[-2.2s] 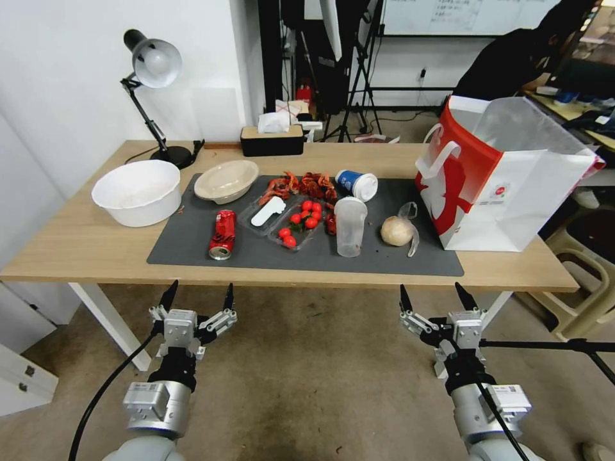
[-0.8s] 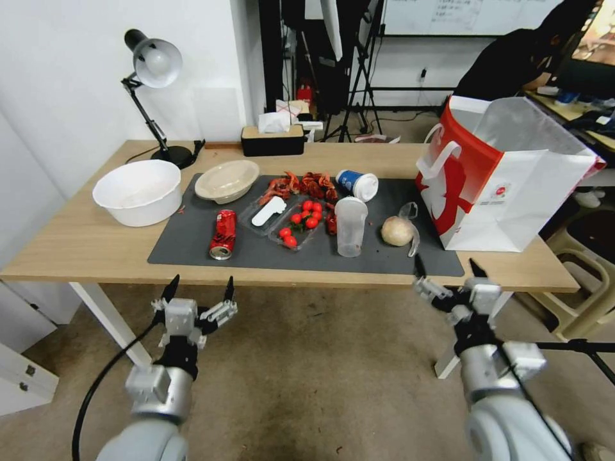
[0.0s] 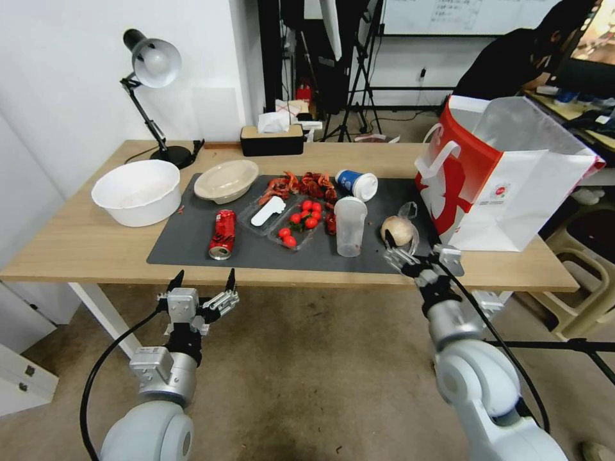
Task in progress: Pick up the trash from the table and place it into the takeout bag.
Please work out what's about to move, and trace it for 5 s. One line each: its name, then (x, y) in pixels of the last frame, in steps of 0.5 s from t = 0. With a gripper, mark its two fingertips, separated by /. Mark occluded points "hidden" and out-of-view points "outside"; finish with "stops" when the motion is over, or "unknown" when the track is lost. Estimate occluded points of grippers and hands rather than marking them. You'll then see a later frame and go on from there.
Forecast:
clear plastic cup: (350, 227) (350, 227) (350, 227) (350, 226) (400, 186) (481, 121) (563, 56) (546, 97) hidden hidden hidden
robot's right gripper: (432, 236)/(390, 230) (392, 230)/(355, 221) (372, 234)/(335, 225) (365, 237)/(335, 230) (360, 238)/(342, 234) (387, 185)/(368, 180) (549, 78)/(526, 67) (553, 123)/(528, 109) (560, 123)/(519, 96) (484, 126)/(440, 119) (446, 226)/(395, 233)

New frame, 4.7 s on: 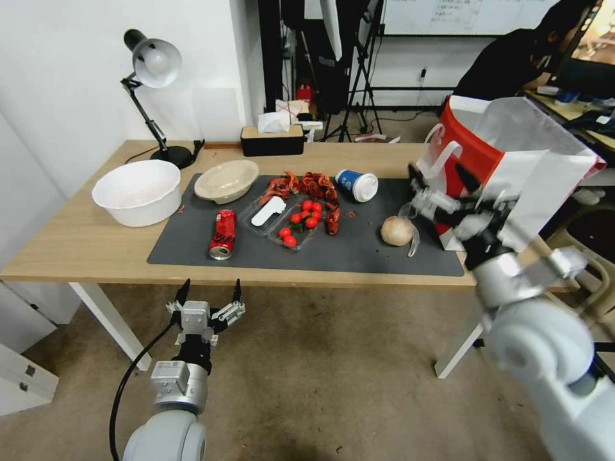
plastic-wrapped round bun: (399, 230) (399, 230) (399, 230) (399, 230) (399, 230) (399, 230) (398, 230) (399, 228) (399, 208) (457, 111) (525, 105)
robot's right gripper: (457, 169)/(410, 171) (448, 264)/(398, 267) (446, 285)/(397, 286) (452, 270)/(404, 267) (453, 255)/(406, 250) (439, 242)/(396, 236) (417, 225)/(386, 220) (403, 229)/(387, 226) (398, 220)/(395, 219) (424, 133)/(421, 133) (532, 67)/(528, 66)

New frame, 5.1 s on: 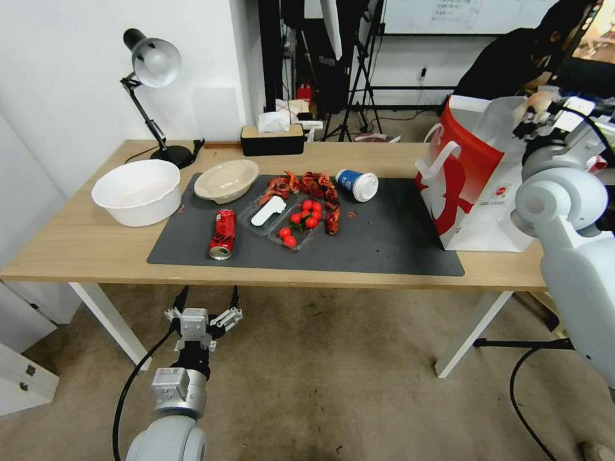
robot's right gripper: (548, 71)/(543, 70) (553, 121)/(517, 108) (544, 110)/(500, 89) (483, 120)/(436, 115) (438, 210)/(390, 217) (448, 266)/(398, 267) (448, 289)/(400, 288) (446, 301)/(399, 300) (446, 296)/(399, 295) (441, 218)/(400, 216) (408, 188)/(372, 187)

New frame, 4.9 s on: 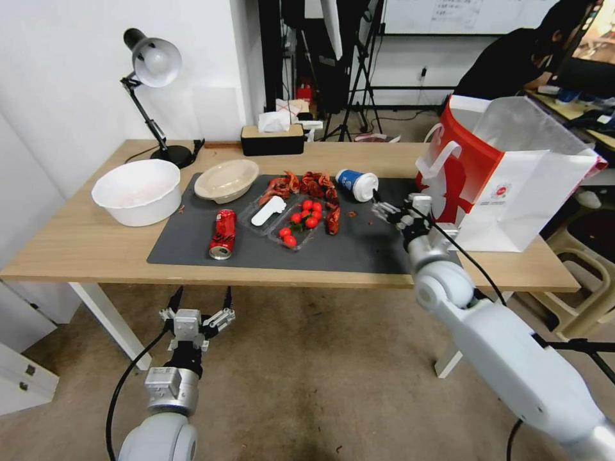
blue paper cup with white lid: (357, 184) (357, 184) (357, 184) (357, 184) (353, 182) (350, 172) (361, 125) (473, 72) (520, 92) hidden hidden
robot's right gripper: (413, 190)/(377, 188) (392, 176)/(359, 176) (385, 176)/(353, 176) (380, 180)/(348, 180) (373, 181)/(349, 181) (370, 175)/(349, 175) (383, 130)/(359, 129) (509, 55)/(472, 55) (567, 90)/(525, 90) (580, 99)/(515, 96) (525, 72)/(473, 67)

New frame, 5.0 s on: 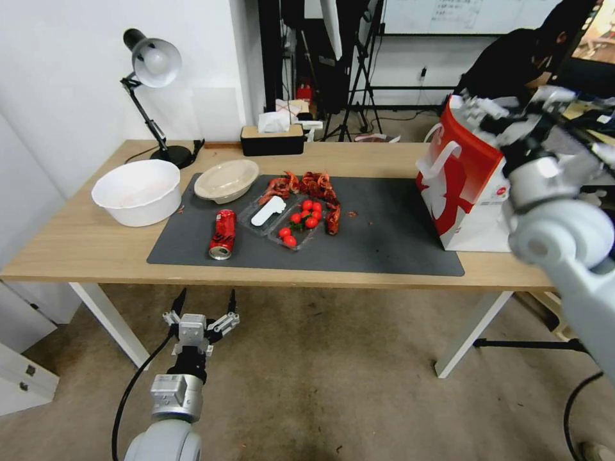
crushed red soda can: (223, 234) (223, 234) (223, 234) (223, 234) (223, 234) (223, 234) (223, 234) (222, 234) (221, 233) (220, 232) (225, 209)
robot's left gripper: (187, 290)/(234, 291) (186, 290)/(232, 291) (186, 289)/(232, 291) (188, 290)/(234, 292) (190, 289)/(236, 292) (190, 268)/(236, 271) (195, 253)/(238, 255) (205, 244)/(246, 247) (208, 243)/(245, 245) (212, 242)/(232, 243) (212, 222)/(234, 225)
robot's right gripper: (525, 72)/(473, 67) (465, 142)/(414, 152) (462, 254)/(410, 259) (453, 291)/(403, 293) (453, 294)/(404, 295) (444, 287)/(396, 288) (439, 281)/(392, 284) (438, 286)/(392, 288) (438, 288)/(392, 289) (437, 291)/(391, 292) (438, 294)/(392, 294)

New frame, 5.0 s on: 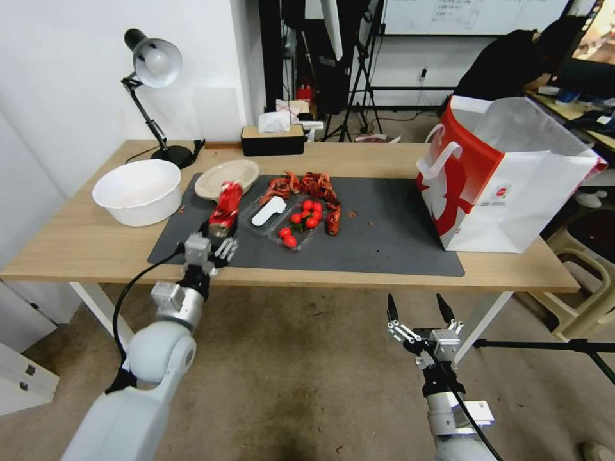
crushed red soda can: (225, 209) (283, 158) (357, 141) (432, 123) (506, 105) (519, 118) hidden hidden hidden hidden hidden
robot's left gripper: (212, 222)/(234, 225) (261, 173)/(281, 181) (360, 120)/(379, 129) (454, 108)/(477, 120) (473, 110)/(496, 122) (493, 112)/(517, 124) (488, 117)/(526, 138) (408, 105)/(449, 118) (314, 134)/(349, 144) (280, 152)/(314, 161) (222, 182)/(260, 191)

